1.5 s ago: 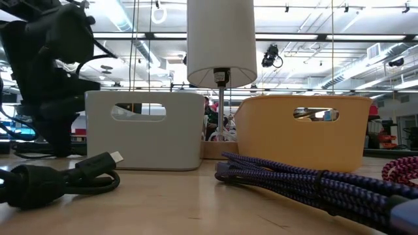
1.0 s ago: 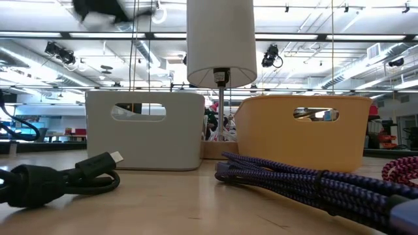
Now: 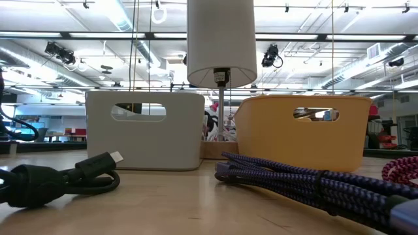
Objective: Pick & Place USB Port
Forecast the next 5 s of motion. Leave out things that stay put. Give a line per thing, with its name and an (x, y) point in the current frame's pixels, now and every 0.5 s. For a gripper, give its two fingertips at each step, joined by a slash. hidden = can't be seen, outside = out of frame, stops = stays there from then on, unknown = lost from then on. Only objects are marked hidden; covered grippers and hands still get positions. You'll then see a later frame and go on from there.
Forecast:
robot's right gripper: outside outside outside outside (284, 65)/(284, 65) (298, 97)/(299, 101) (281, 84)/(285, 92) (282, 84)/(289, 86) (272, 104)/(282, 106) (267, 134)/(278, 135) (273, 148)/(283, 147)

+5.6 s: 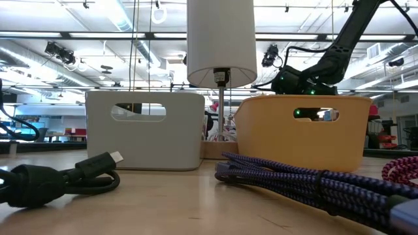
dark green bundled cable: hidden hidden (281, 64) (288, 31) (320, 3) hidden hidden hidden hidden hidden hidden
robot's right gripper: (281, 154)/(284, 153) (276, 123)/(276, 123) (294, 65)/(295, 65) (306, 35)/(306, 35) outside outside outside outside outside outside outside

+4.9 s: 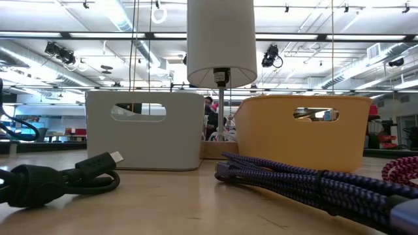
dark green bundled cable: hidden (182, 14) (163, 47) (144, 79) hidden hidden hidden hidden hidden hidden hidden
robot's left gripper: outside outside (157, 55)/(157, 53) (151, 82)/(151, 79) (149, 89)/(150, 82) (126, 87)/(123, 76) outside outside outside outside outside

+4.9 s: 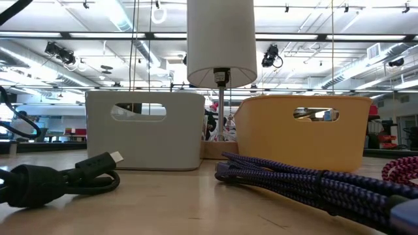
black strapped cable: hidden hidden hidden (130, 4) hidden hidden hidden (222, 12) (247, 39) (273, 66) hidden
robot's right gripper: outside outside outside outside outside outside outside outside outside (276, 47)/(276, 48) (278, 74)/(281, 77)

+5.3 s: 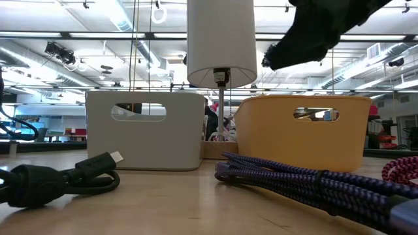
robot's left gripper: outside outside outside (177, 6)/(176, 3) (177, 7)/(176, 4) (178, 7)/(177, 3) (179, 6)/(179, 1) stops
robot's right gripper: (269, 60)/(272, 67) (338, 11)/(323, 50) outside outside outside outside outside outside outside outside outside

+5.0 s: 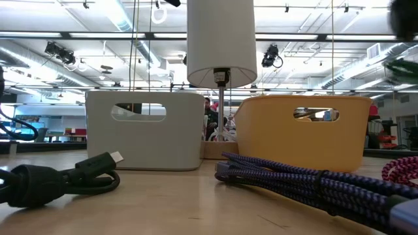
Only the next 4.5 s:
bright green bundled cable: (408, 72) (334, 17) hidden hidden hidden hidden hidden hidden hidden hidden
robot's left gripper: (179, 5)/outside (179, 5)/outside outside outside outside outside outside outside outside outside
robot's right gripper: outside (311, 5)/(311, 6) outside outside outside outside stops

